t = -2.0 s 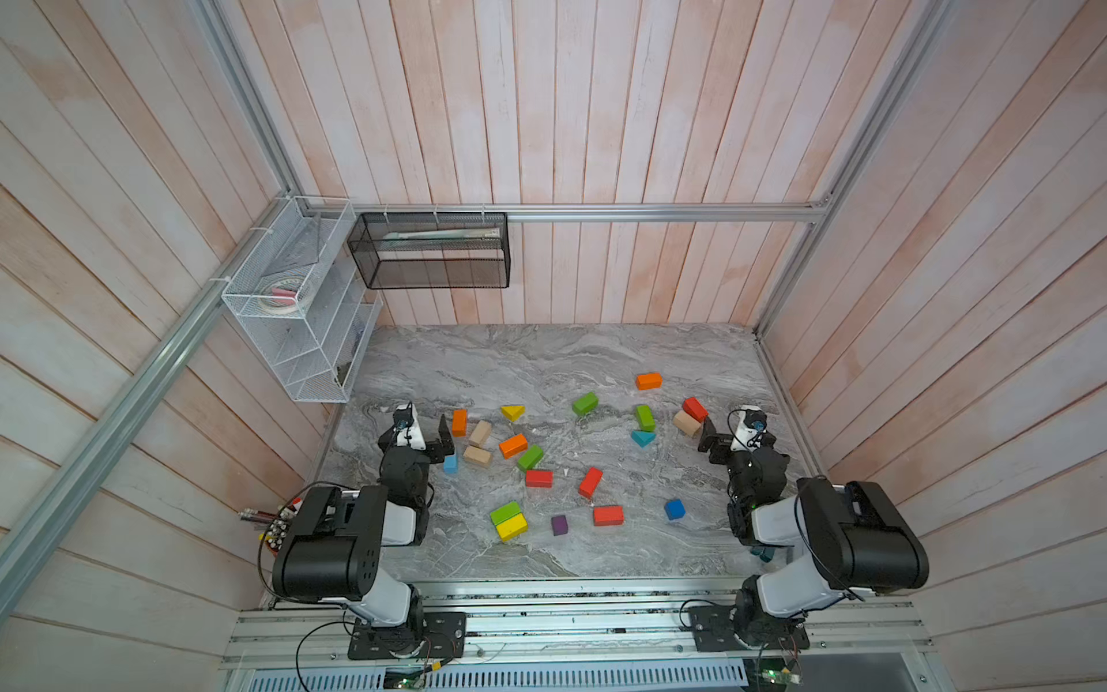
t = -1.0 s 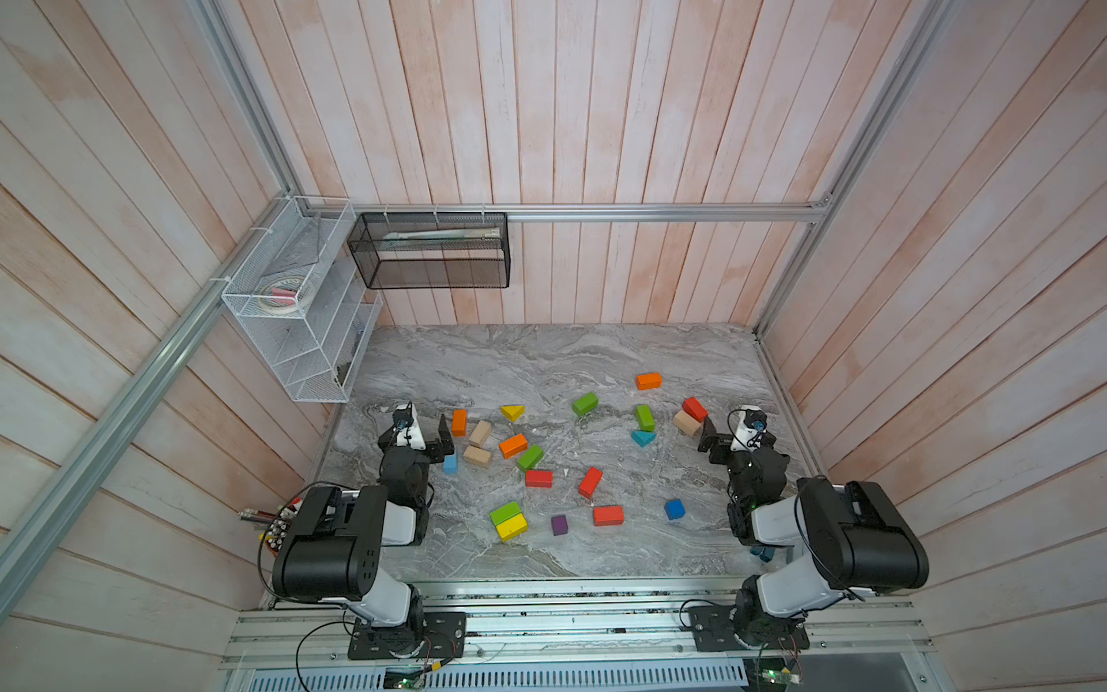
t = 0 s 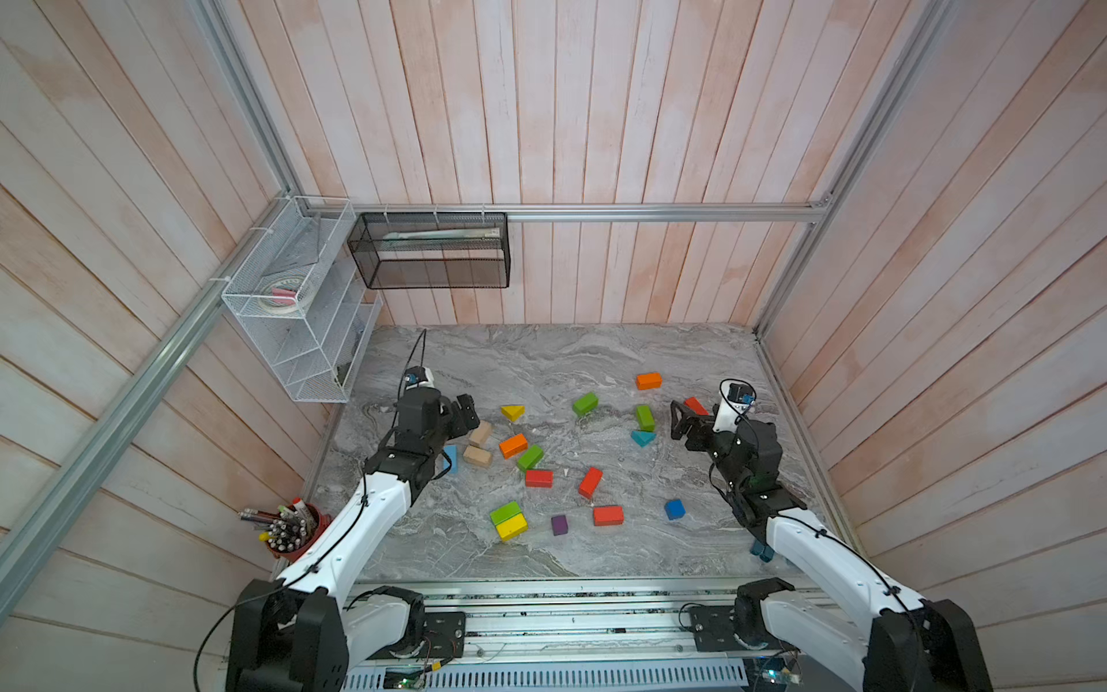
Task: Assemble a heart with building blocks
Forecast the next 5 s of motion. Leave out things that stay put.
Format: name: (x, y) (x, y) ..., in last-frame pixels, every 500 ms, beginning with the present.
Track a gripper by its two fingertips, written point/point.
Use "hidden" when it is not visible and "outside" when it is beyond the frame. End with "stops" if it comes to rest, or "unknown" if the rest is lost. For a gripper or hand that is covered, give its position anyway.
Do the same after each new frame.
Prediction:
natural wood block: (479, 432) (479, 432) (479, 432) (479, 432) (479, 432) (479, 432) (482, 429) (490, 418) stops
robot's left gripper: (432, 412)/(470, 399) (450, 434)/(478, 427) (463, 425)/(484, 423) (470, 428)/(487, 427) (472, 428)/(490, 428) (475, 432)/(487, 432) (478, 424)/(488, 421) (482, 412)/(491, 405) stops
robot's right gripper: (674, 403)/(713, 406) (662, 415)/(698, 416) stops

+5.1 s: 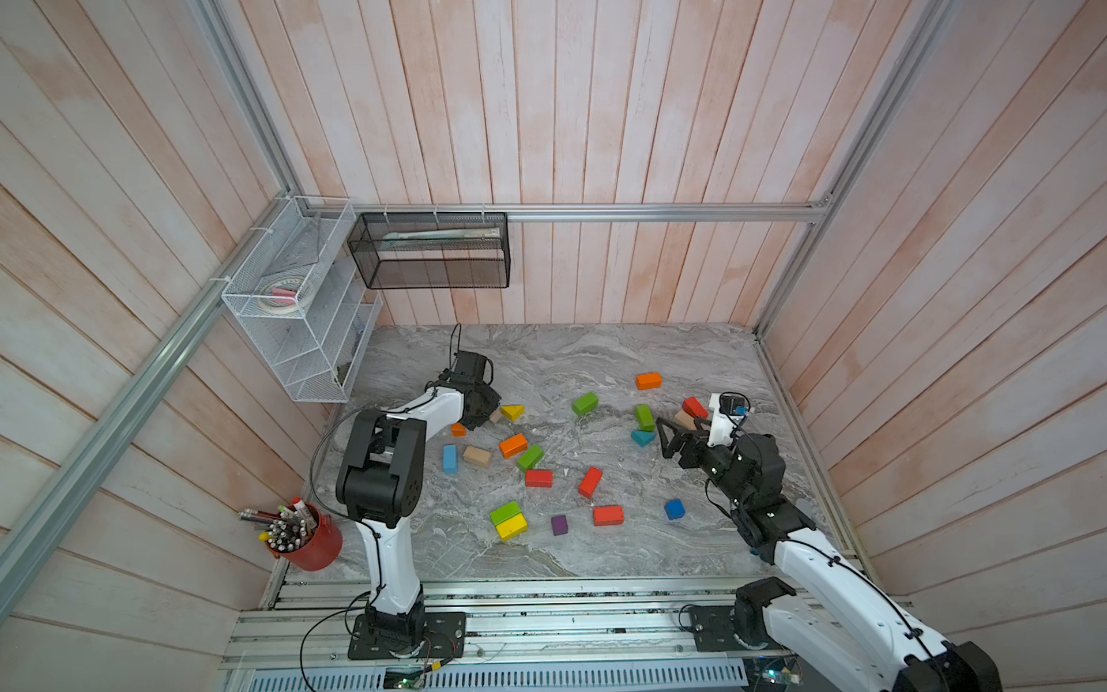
robot's right gripper: (659, 419)/(694, 419) (659, 419)/(695, 419) (659, 420)/(695, 419) (659, 420)/(695, 420) (659, 420)/(695, 420) (659, 421)/(694, 421) (659, 422)/(695, 422) (659, 422)/(695, 422) (659, 422)/(695, 422) (659, 422)/(694, 422) (632, 429)/(663, 427)

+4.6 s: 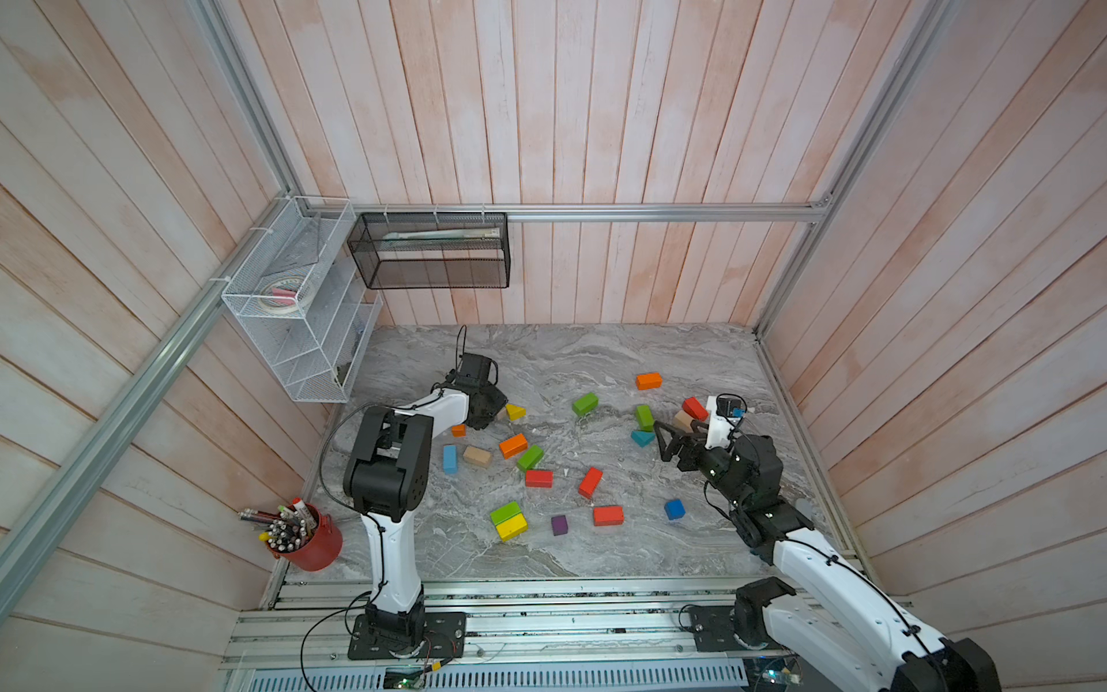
robot's left gripper: (489, 414)/(501, 401) (473, 398)/(490, 381) (456, 401)/(473, 385) (440, 394)/(474, 382) stops
robot's right gripper: (656, 423)/(691, 423) (621, 427)/(650, 424) (557, 411)/(583, 408) (522, 406)/(545, 410) (504, 408)/(526, 413) (499, 405)/(522, 411) (497, 404)/(520, 411) (502, 408)/(527, 411) (532, 404)/(559, 394) (572, 411)/(599, 395) (578, 407)/(603, 391)

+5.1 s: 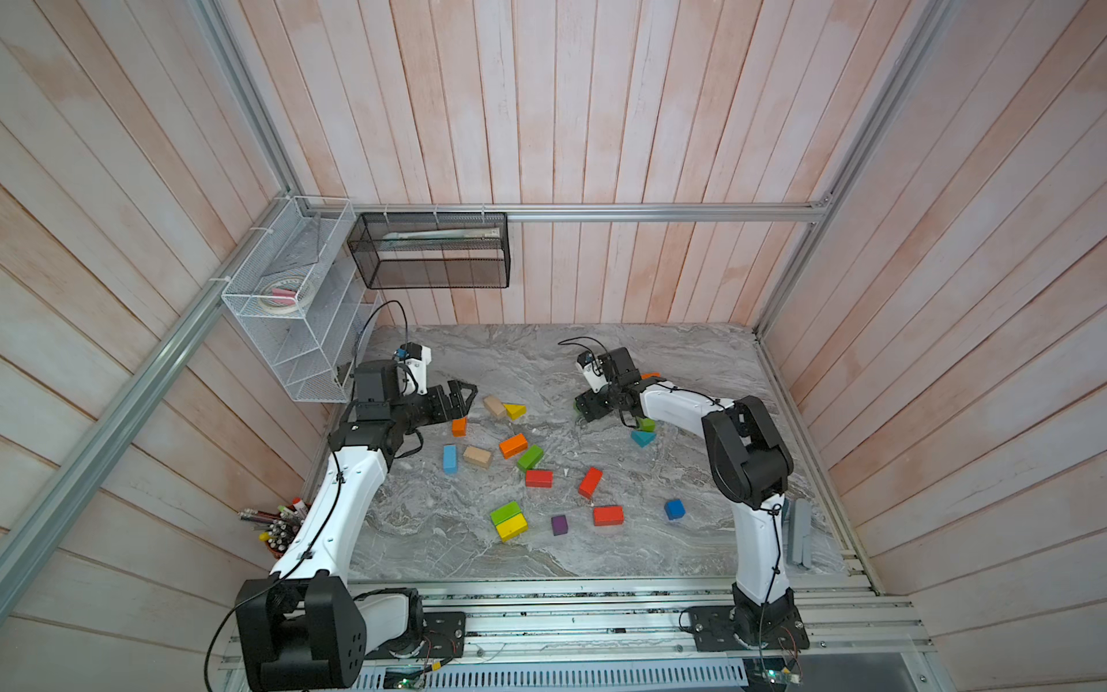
green rectangular block: (585, 403) (585, 403) (585, 403) hidden hidden hidden hidden (533, 410) stops
robot's right gripper: (577, 406)/(602, 390) (578, 405)/(596, 392) (577, 406)/(594, 394) (554, 417)/(571, 405) (535, 415)/(552, 401) (528, 416)/(545, 402) (523, 413)/(540, 399) (523, 417)/(540, 403) (521, 417)/(538, 402) (519, 416)/(539, 399) (534, 428)/(556, 410)

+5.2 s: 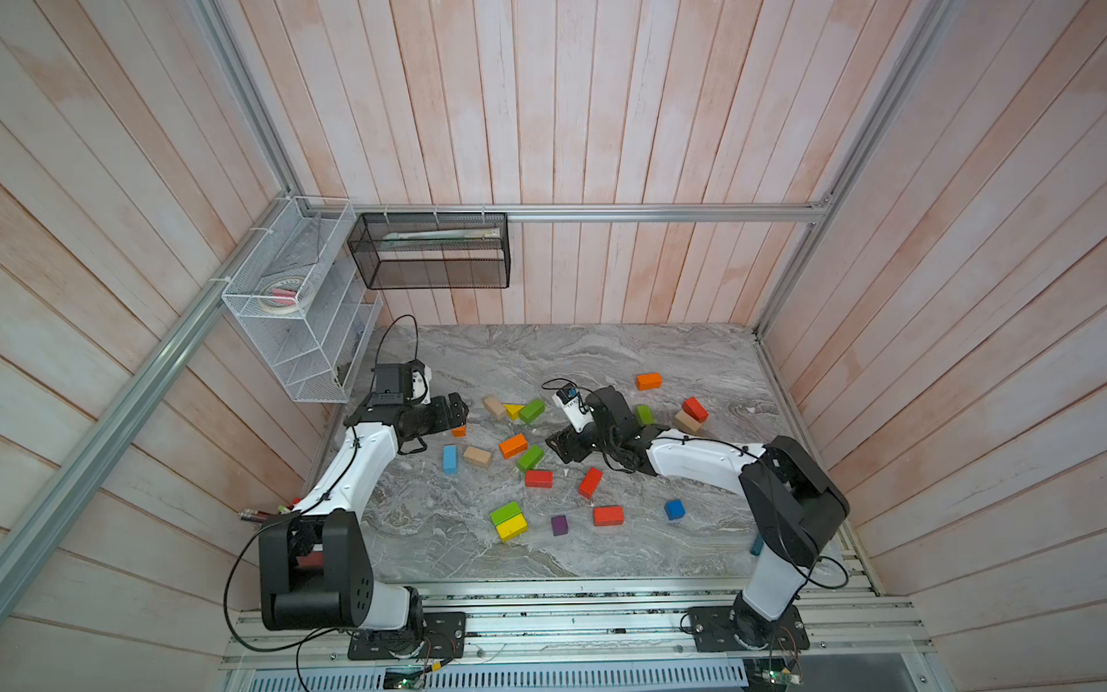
robot's left gripper: (430, 420)/(467, 409) (434, 417)/(460, 415) (441, 415)/(466, 419) (450, 423)/(463, 426) (460, 420)/(470, 423) (464, 416)/(473, 419) (468, 419)/(480, 424) (456, 418)/(483, 425) (459, 435)/(481, 430) (467, 427)/(480, 423) (469, 433)/(482, 429)
robot's right gripper: (546, 442)/(569, 423) (566, 465)/(594, 439) (578, 477)/(605, 452) stops

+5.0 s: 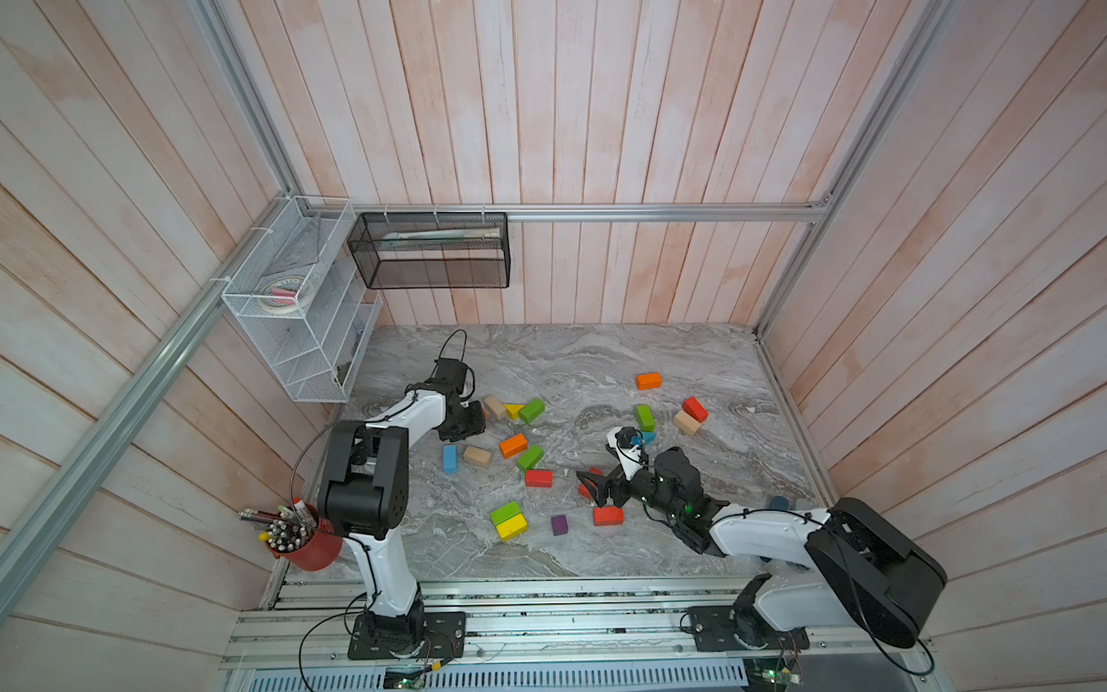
robot's left gripper: (469, 433)/(482, 428) (466, 424)/(479, 420) (464, 425)/(479, 422) (467, 428)/(483, 425) (467, 423)/(483, 420) (467, 423)/(484, 420) (466, 423)/(484, 419) (466, 419)/(484, 415) (464, 419)/(483, 416) (459, 408)/(486, 403) (472, 382)/(503, 379)
robot's right gripper: (578, 473)/(606, 448) (578, 472)/(606, 448) (578, 472)/(606, 448) (578, 472)/(606, 448) (579, 472)/(606, 448) (579, 472)/(606, 448) (579, 472)/(606, 447) (579, 472)/(606, 447) (579, 472)/(606, 447) (569, 455)/(596, 434) (555, 446)/(582, 425)

